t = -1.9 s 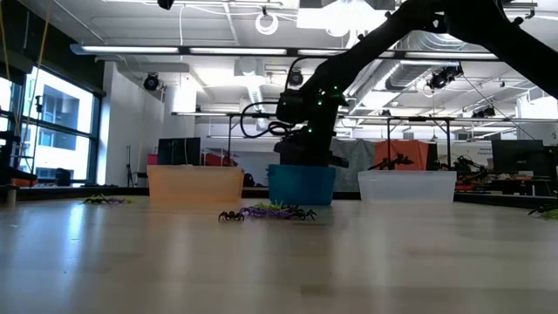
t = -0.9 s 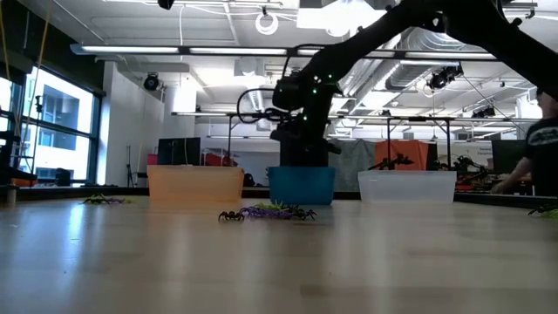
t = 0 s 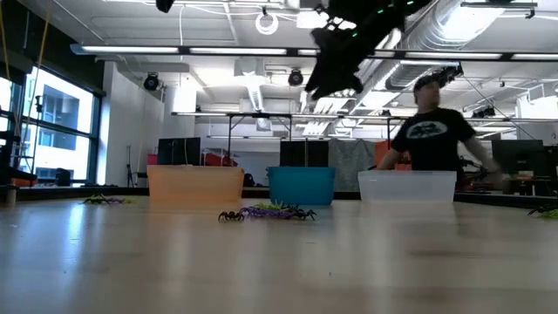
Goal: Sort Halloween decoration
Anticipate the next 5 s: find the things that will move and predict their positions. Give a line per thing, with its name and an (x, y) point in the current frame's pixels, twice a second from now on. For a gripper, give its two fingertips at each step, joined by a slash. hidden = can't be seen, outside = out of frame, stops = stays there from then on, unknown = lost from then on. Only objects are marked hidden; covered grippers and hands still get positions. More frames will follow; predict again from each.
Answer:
purple toy spider: (114, 201) (114, 201) (114, 201) (114, 201) (114, 201) (114, 201) (114, 201) (114, 201) (116, 201) (128, 185) (190, 121)
robot's left gripper: outside outside outside (199, 50)/(208, 33) (143, 132)/(155, 133) (111, 175)/(122, 181) (118, 181)/(126, 187) (113, 198)/(117, 204) (117, 201)/(117, 202) (128, 180)/(128, 180) (192, 115)/(192, 115)
robot's right gripper: (306, 89)/(313, 96) outside outside outside outside/(301, 0) (301, 1)/(304, 13) (302, 4)/(305, 16) stops

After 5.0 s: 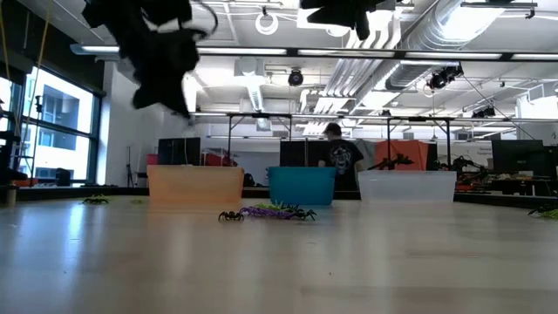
purple toy spider: (190, 121) hidden hidden hidden (298, 45) (316, 131) hidden hidden hidden hidden hidden
robot's left gripper: (192, 115)/(192, 115) outside outside outside (294, 47)/(294, 47) (315, 128)/(315, 128) (297, 182)/(297, 182) (292, 199)/(292, 199) (291, 199)/(292, 199) (294, 188)/(300, 188) (293, 161)/(302, 158)
robot's right gripper: (302, 7)/(306, 19) outside outside outside outside outside outside outside stops

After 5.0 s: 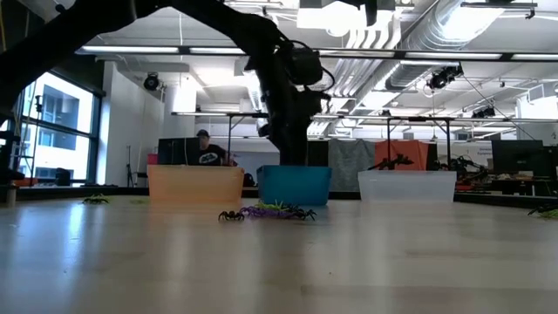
purple toy spider: (279, 214) (279, 214) (279, 214) (279, 214) (279, 214) (279, 214) (279, 214) (279, 214) hidden (276, 180) (249, 90)
black toy spider: (303, 215) (303, 215) (303, 215) (303, 215) (303, 215) (303, 215) (303, 215) (305, 214) (312, 213) (296, 184) (296, 214)
robot's left gripper: (293, 161)/(302, 158) (301, 91)/(310, 83) (254, 69)/(261, 56) (217, 14)/outside (215, 8)/outside (209, 25)/(211, 10) stops
robot's right gripper: outside outside outside outside outside (293, 47)/(293, 62) (270, 151)/(274, 152) (276, 213)/(283, 209) (296, 218)/(298, 216) (279, 172)/(279, 172) (258, 86)/(258, 86)

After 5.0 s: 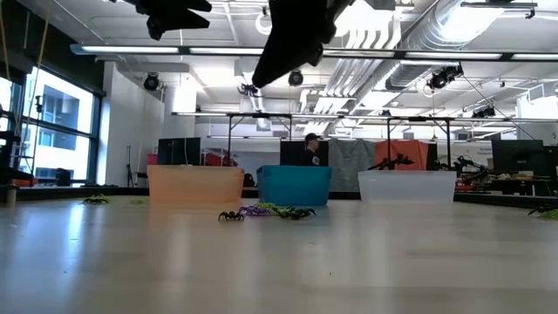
purple toy spider: (249, 90) (273, 94) (296, 98) (298, 93) (296, 88) hidden hidden hidden hidden hidden hidden
robot's right gripper: (258, 86)/(258, 86) (254, 93)/(254, 93) (299, 94)/(299, 94) (324, 81)/(324, 81) (291, 118)/(291, 118) (289, 170)/(289, 170) (289, 187)/(289, 187) (289, 190)/(289, 190) (287, 198)/(287, 198) (282, 197)/(293, 199) (278, 176)/(294, 181)

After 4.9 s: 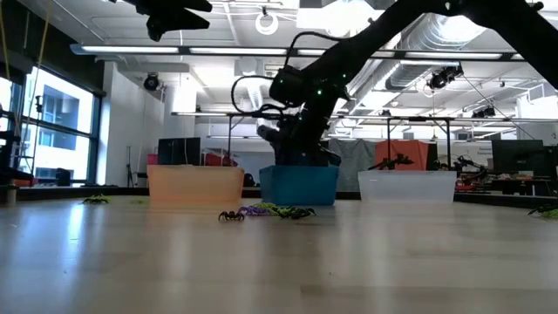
robot's left gripper: (210, 26)/(212, 11) (210, 26)/(212, 11) (210, 26)/(212, 11) (208, 38)/(210, 23) (87, 47)/(52, 15) outside outside outside outside outside outside
robot's right gripper: (277, 181)/(293, 186) (276, 125)/(290, 132) (296, 77)/(308, 88) (311, 37)/(317, 54) (308, 29)/(316, 51) (307, 34)/(318, 55) (320, 58)/(332, 76) stops

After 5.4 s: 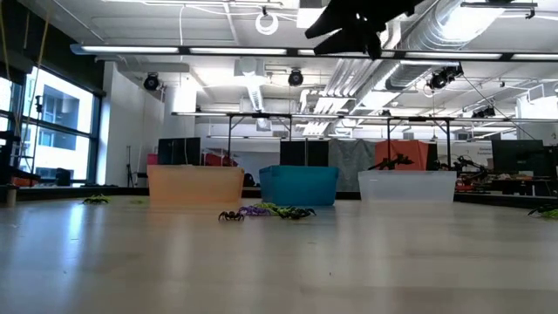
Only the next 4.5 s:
robot's left gripper: outside outside outside (265, 41)/(265, 41) (292, 129)/(292, 129) (285, 190)/(285, 190) (278, 197)/(278, 197) (279, 198)/(279, 199) (278, 172)/(282, 173) (269, 103)/(277, 95)
robot's right gripper: (306, 37)/(314, 51) (301, 20)/(304, 32) (298, 12)/(301, 24) (299, 14)/(306, 24) (299, 3)/(307, 13) (298, 4)/(308, 17) (299, 7)/(308, 21) (299, 7)/(308, 21) (299, 6)/(308, 20) outside/(307, 12)

